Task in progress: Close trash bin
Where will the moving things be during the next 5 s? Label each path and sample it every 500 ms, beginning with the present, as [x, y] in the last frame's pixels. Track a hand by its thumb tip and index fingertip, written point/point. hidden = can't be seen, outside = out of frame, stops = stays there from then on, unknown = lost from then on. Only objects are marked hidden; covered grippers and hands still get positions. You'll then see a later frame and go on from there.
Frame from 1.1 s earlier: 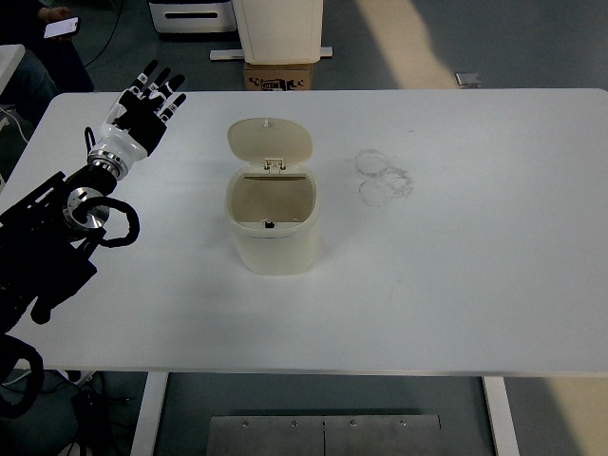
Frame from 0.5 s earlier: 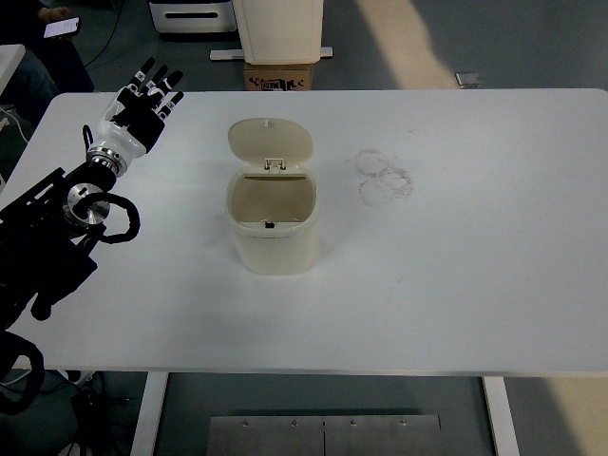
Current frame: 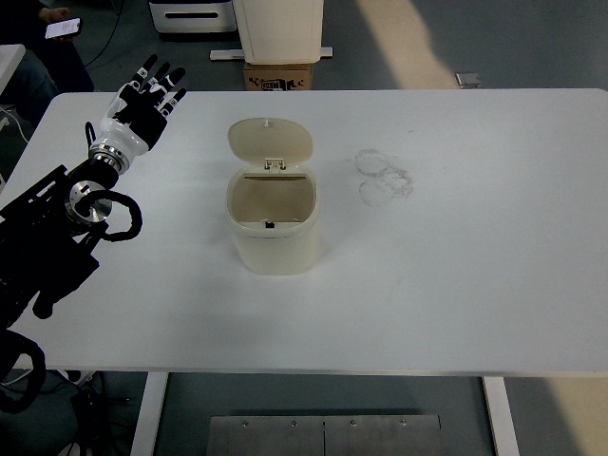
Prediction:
cream lidded trash bin: [273, 199] [273, 199] [273, 199] [273, 199] [273, 199] [273, 199] [273, 199] [273, 210] [273, 218] stops
black and white robot hand: [184, 90]/[183, 69] [187, 76]/[186, 55] [200, 49]/[198, 29] [221, 37]/[213, 25] [228, 51]/[222, 37] [246, 87]/[246, 66] [269, 150]/[272, 118] [258, 180]/[262, 144] [245, 205]/[255, 163] [250, 237]/[268, 199] [245, 260]/[260, 222]

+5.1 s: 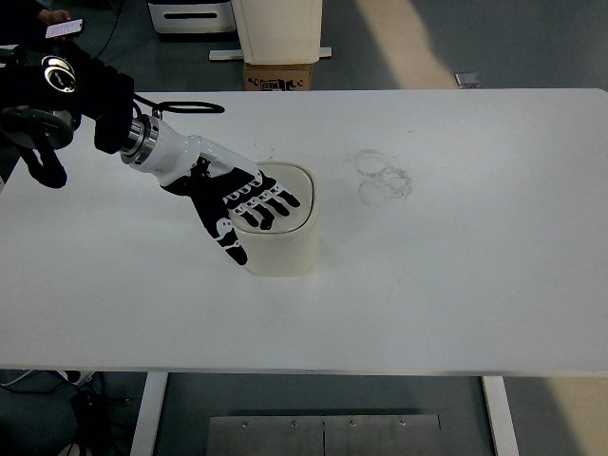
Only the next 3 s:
cream lidded trash bin: [274, 219] [288, 203] stops
black and white robot hand: [244, 263]/[257, 225] [247, 220]/[258, 177] [256, 137]/[258, 98] [263, 85]/[253, 59] [249, 53]/[238, 34] [219, 71]/[206, 60] [207, 81]/[194, 76]

